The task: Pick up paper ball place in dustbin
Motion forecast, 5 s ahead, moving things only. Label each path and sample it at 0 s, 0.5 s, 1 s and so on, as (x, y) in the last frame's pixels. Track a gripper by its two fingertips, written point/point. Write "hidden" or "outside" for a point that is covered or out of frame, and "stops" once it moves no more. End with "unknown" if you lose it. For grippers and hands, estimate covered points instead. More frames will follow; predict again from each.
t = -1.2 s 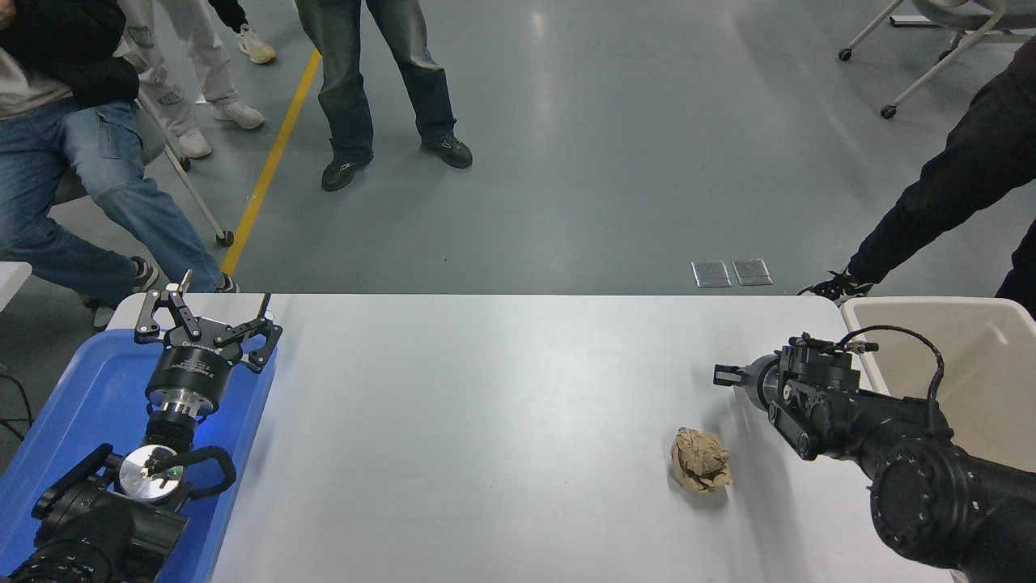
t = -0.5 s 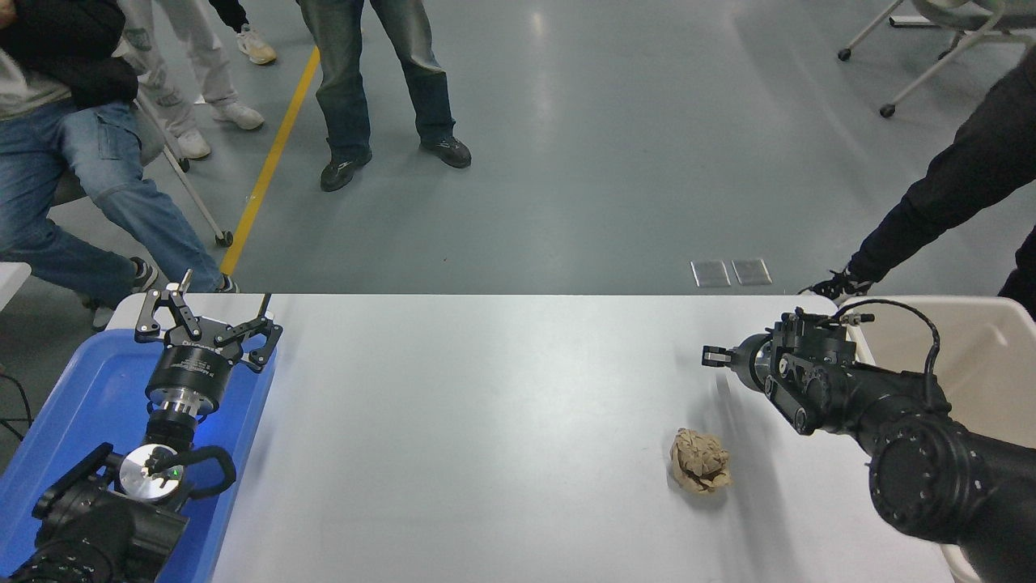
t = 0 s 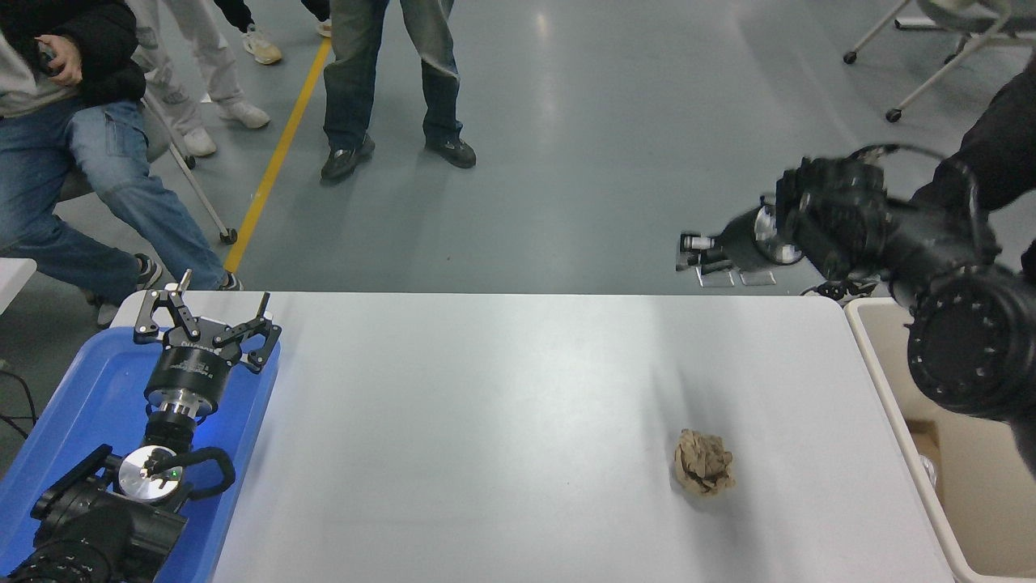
crumpled brown paper ball: (701, 460) (701, 460) (701, 460) (701, 460) (701, 460) (704, 461) (707, 462) (716, 461) (718, 457) (759, 407) (869, 287)
robot's right gripper: (678, 239)/(737, 249) (721, 175)/(794, 185) (744, 289)/(832, 284) (746, 382)/(833, 371) (677, 427)/(746, 416) (644, 455)/(704, 441) (663, 456)/(721, 436) (688, 456)/(720, 445) (709, 452)/(709, 452) (753, 388)/(753, 388) (855, 266)/(855, 266)

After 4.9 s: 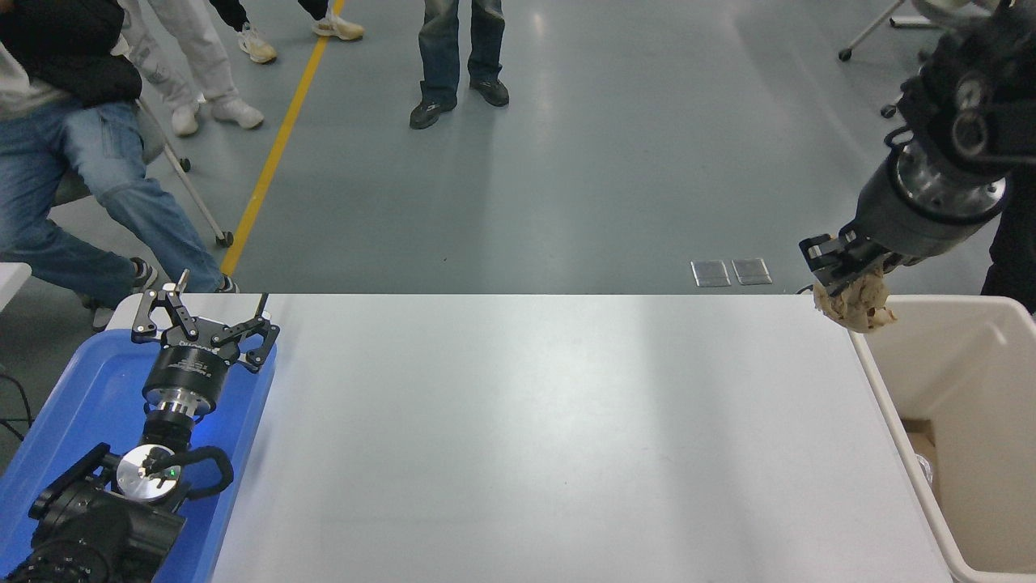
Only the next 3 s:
crumpled brown paper ball: (855, 295) (929, 256) hidden hidden (965, 445) hidden hidden
robot's right gripper: (842, 277)/(842, 277) (947, 227)/(947, 227) outside outside (943, 428)/(1000, 446) (929, 433)/(1003, 459) (910, 352)/(987, 362)

